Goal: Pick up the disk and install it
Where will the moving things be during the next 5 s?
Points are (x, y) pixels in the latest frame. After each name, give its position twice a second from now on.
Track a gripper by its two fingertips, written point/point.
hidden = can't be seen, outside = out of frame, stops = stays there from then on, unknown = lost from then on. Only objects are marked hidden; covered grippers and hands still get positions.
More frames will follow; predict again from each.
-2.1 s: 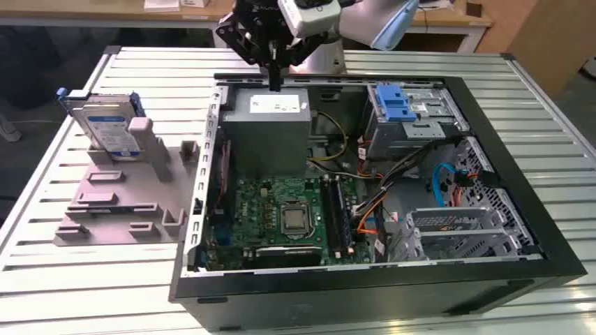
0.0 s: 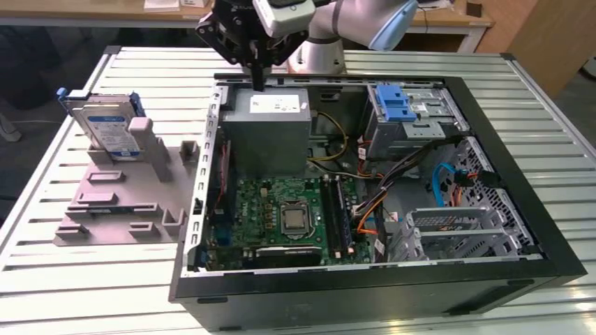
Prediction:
gripper: (262, 90)/(261, 90) (257, 90)/(256, 90) (251, 90)/(250, 90) (242, 89)/(242, 89) (230, 89)/(230, 89) (221, 88)/(221, 88) (214, 86)/(214, 86) (203, 84)/(203, 84) (195, 83)/(195, 83) (187, 83)/(187, 83) (180, 82)/(179, 82)

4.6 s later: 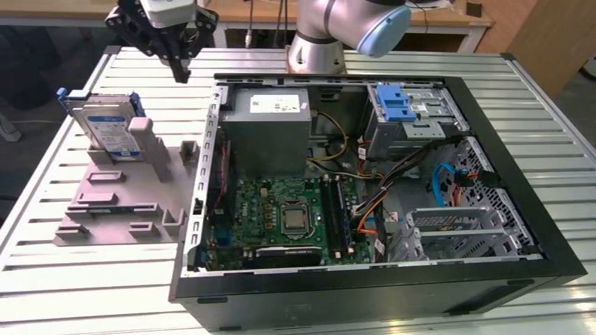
gripper: (186, 83)/(186, 83) (178, 82)/(178, 82) (170, 82)/(170, 82) (163, 82)/(163, 82) (155, 82)/(154, 82) (147, 83)/(147, 83) (140, 83)/(140, 83) (134, 84)/(133, 84) (126, 84)/(126, 84) (118, 84)/(118, 84) (109, 82)/(109, 82)

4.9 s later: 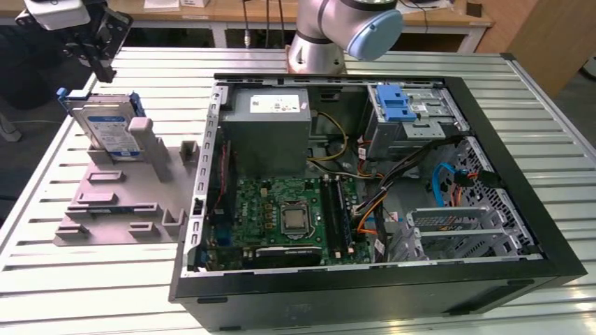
gripper: (111, 83)/(111, 83) (102, 80)/(101, 80) (93, 80)/(93, 80) (83, 80)/(83, 80) (77, 80)/(76, 80) stops

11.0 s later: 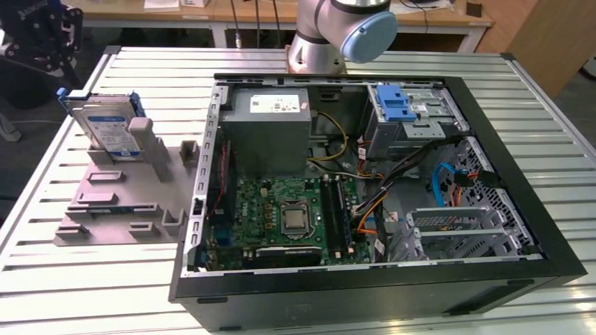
gripper: (76, 90)/(76, 90) (73, 90)/(73, 91) (76, 87)/(71, 92) (79, 84)/(68, 97) (82, 82)/(67, 102) (83, 86)/(70, 107) (85, 89)/(72, 109) (87, 92)/(75, 112) (90, 96)/(78, 116) (91, 99)/(80, 119) (93, 102)/(82, 122)

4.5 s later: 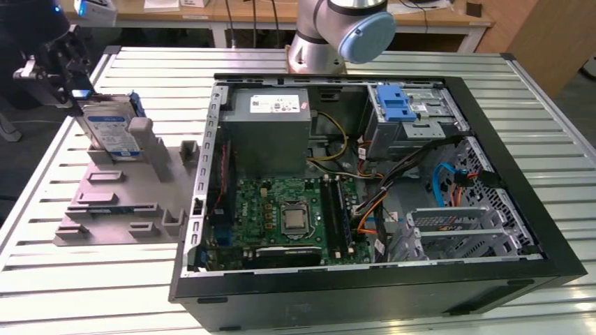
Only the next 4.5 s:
gripper: (91, 99)/(80, 119) (93, 102)/(82, 122) (95, 105)/(84, 125) (96, 107)/(85, 127) (95, 112)/(88, 124) (94, 112)/(89, 123) (94, 111)/(88, 122) (92, 109)/(87, 120) (91, 106)/(85, 116) (89, 102)/(83, 113)

